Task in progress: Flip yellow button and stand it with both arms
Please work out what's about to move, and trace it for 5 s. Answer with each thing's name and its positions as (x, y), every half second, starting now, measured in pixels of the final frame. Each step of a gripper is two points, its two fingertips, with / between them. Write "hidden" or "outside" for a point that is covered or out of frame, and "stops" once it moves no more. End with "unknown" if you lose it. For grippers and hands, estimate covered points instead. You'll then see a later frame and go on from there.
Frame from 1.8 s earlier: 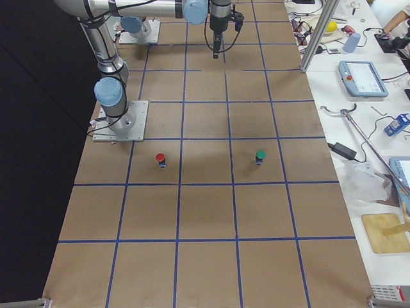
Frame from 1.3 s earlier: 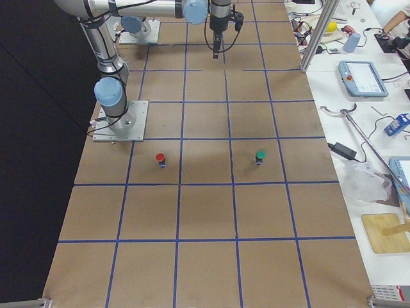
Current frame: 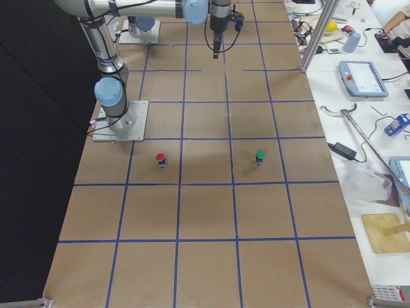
robot's left gripper: outside outside outside/(214, 5) (209, 2)/(213, 7) (208, 2)/(211, 7) (208, 3)/(211, 7) (208, 4)/(211, 9) (208, 4)/(211, 9) (208, 5)/(211, 9) (209, 5)/(211, 8) (213, 0)/(216, 3)

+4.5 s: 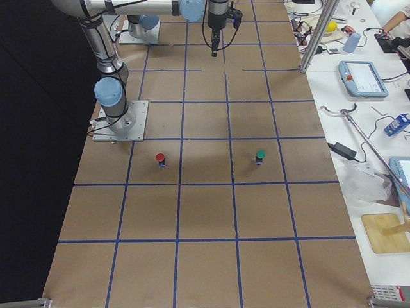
robot's left gripper: (209, 6)/(211, 8) (213, 0)/(215, 3) (222, 6)/(227, 5) (228, 10)/(234, 6) (226, 14)/(232, 8) (224, 16)/(230, 11) stops
robot's right gripper: (215, 44)/(214, 56) (211, 43)/(210, 55) (211, 43)/(209, 56) (216, 44)/(208, 59) (225, 35)/(212, 49) (231, 15)/(216, 28) (230, 7)/(216, 20) (234, 11)/(221, 24) (232, 12)/(224, 21) stops

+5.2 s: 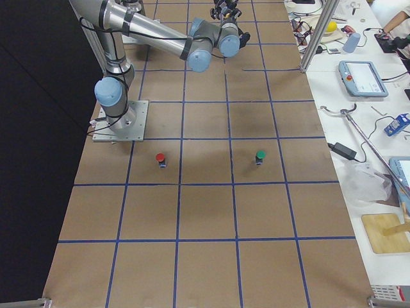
yellow push button: (227, 15) (226, 28) (224, 41) (221, 63) (219, 95) (212, 123) (205, 147) (209, 153) (209, 156) stops
robot's left gripper: (220, 18)/(233, 6) (217, 18)/(230, 7) (227, 18)/(239, 12) (224, 2)/(232, 5) outside outside stops
robot's right gripper: (231, 13)/(226, 19) (233, 15)/(227, 21) (229, 30)/(225, 37) (223, 56)/(221, 64) (220, 88)/(219, 95) (214, 120)/(215, 128) (203, 142)/(205, 149) (207, 147)/(209, 154) (208, 151)/(209, 158) (206, 144)/(209, 161) (219, 125)/(221, 143)

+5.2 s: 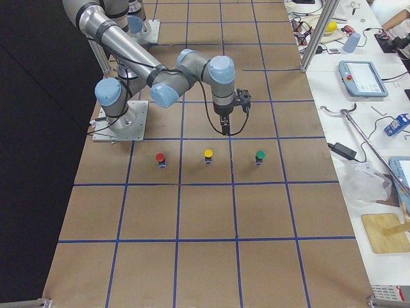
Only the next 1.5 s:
robot's right gripper: (224, 116)/(226, 134) (231, 86)/(232, 101) (232, 55)/(229, 68) (229, 45)/(226, 57)

